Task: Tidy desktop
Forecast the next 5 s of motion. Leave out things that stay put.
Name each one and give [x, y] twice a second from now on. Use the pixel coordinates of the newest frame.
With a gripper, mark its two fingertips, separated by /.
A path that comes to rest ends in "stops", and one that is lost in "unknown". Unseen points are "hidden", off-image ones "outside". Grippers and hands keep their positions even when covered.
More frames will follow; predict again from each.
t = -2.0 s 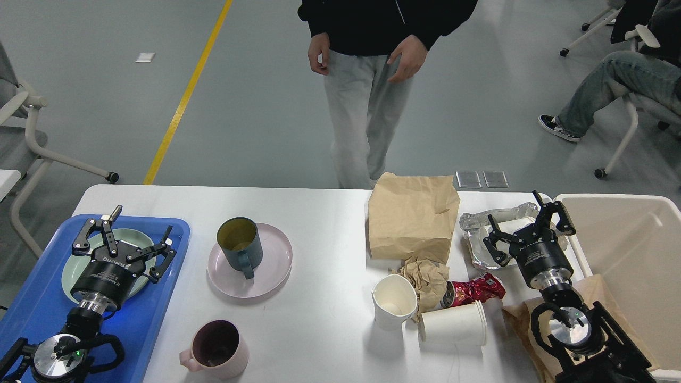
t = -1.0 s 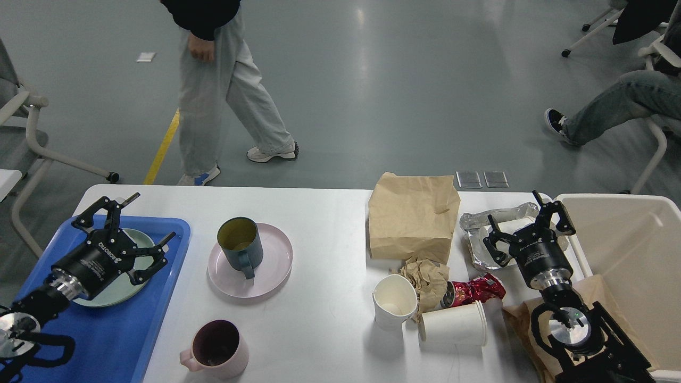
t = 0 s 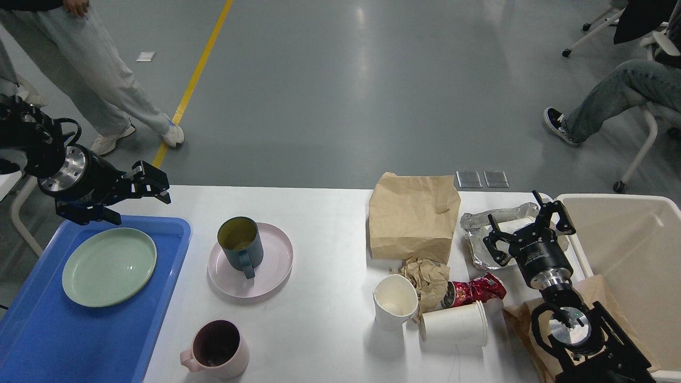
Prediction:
pink mug: [217, 350] [217, 350] [217, 350] [217, 350] [217, 350] [217, 350] [217, 350] [216, 347] [207, 338] [192, 315] [138, 271]
robot's left gripper: [165, 203]/[118, 220] [174, 208]/[112, 208] [193, 239]/[126, 249] [203, 262]/[141, 273] [215, 324]/[169, 328] [208, 337]/[168, 331] [222, 341]/[197, 336] [199, 339]/[194, 338] [191, 337]/[191, 337] [164, 294]/[164, 294] [114, 268]/[114, 268]

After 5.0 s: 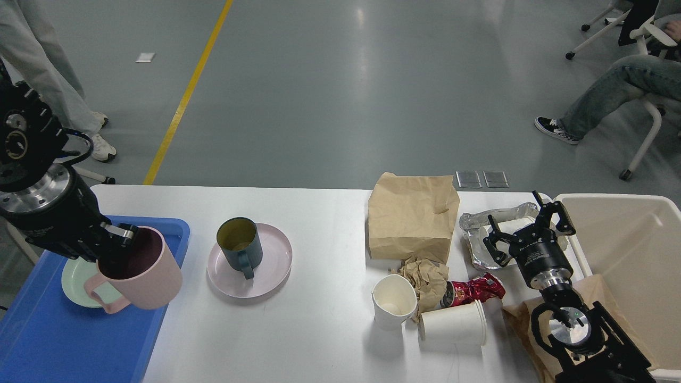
pink mug: [139, 270] [53, 290] [26, 320] [19, 336] [26, 339] stops
robot's left gripper: [115, 268]/[115, 268] [26, 293]/[26, 293] outside outside [13, 331]/outside [18, 324]/outside [27, 277]/outside [162, 195]/[108, 203] [209, 214]/[149, 222] [212, 215]/[156, 225] [204, 216]/[159, 241]

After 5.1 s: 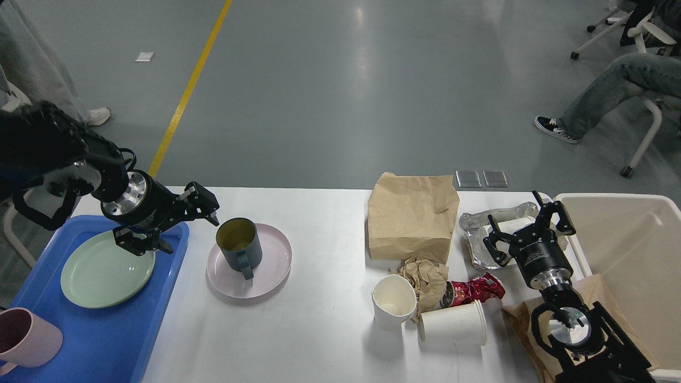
dark teal mug: [240, 246] [240, 246] [240, 246] [241, 246] [242, 246] [237, 249] [226, 231] [181, 217] [99, 252] [70, 309] [93, 333]
robot's left gripper: [212, 222]/[170, 247] [219, 237]/[185, 259] [236, 231]/[206, 254] [234, 235]/[209, 253] [227, 252]/[220, 256] [221, 257]/[221, 257] [206, 239]/[206, 239] [158, 218]/[158, 218] [74, 249]/[74, 249] [46, 316]/[46, 316] [70, 335]/[70, 335]

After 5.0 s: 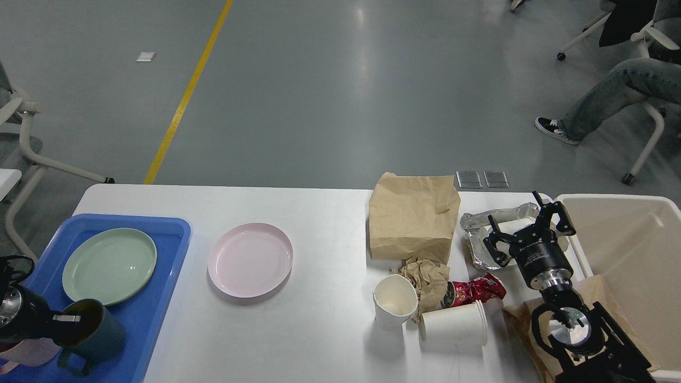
dark teal mug: [93, 334] [104, 322] stops
robot's left gripper: [69, 334]/[69, 334] [98, 316]/[58, 325] [99, 313]/[53, 326] [85, 293]/[35, 304] [160, 207]/[103, 216] [205, 227]/[144, 236] [195, 224]/[143, 246] [212, 251]/[183, 284] [229, 260]/[209, 293] [232, 269]/[216, 292] [228, 278]/[221, 287]

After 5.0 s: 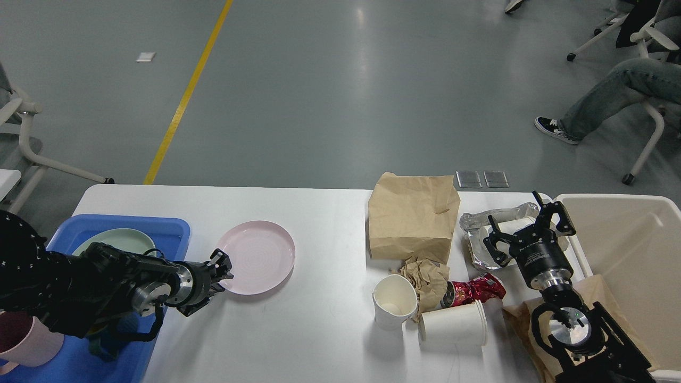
pink plate: [254, 257] [254, 257] [252, 260] [255, 258] [250, 246] [219, 222] [103, 207] [86, 235] [92, 247] [106, 262] [109, 264]
robot's left gripper: [228, 278]/[221, 287] [225, 282]/[219, 292] [223, 290]/[221, 292] [227, 292]/[227, 292] [209, 272]/[209, 272] [169, 254]/[169, 254] [57, 239]/[57, 239] [45, 266]/[45, 266] [48, 278]/[46, 279] [64, 263]/[29, 291] [89, 199]/[64, 237]

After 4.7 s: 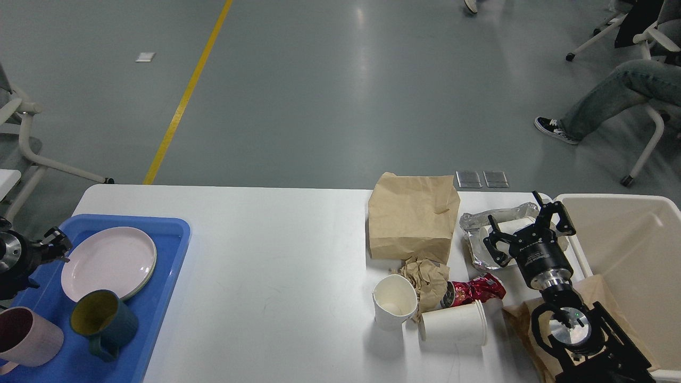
robot's left gripper: [65, 252]/[25, 286] [115, 159]/[112, 202] [130, 129]/[169, 159] [129, 154]/[175, 175] [119, 163]/[167, 181] [128, 165]/[175, 182] [133, 185]/[180, 200] stops
robot's right gripper: [533, 190]/[493, 212] [533, 190]/[493, 212] [533, 190]/[493, 212] [533, 189]/[493, 212] [533, 189]/[492, 211] [533, 189]/[492, 211] [533, 190]/[493, 212] [533, 190]/[493, 212] [532, 189]/[492, 211] [524, 171]/[485, 195] [542, 174]/[503, 200]

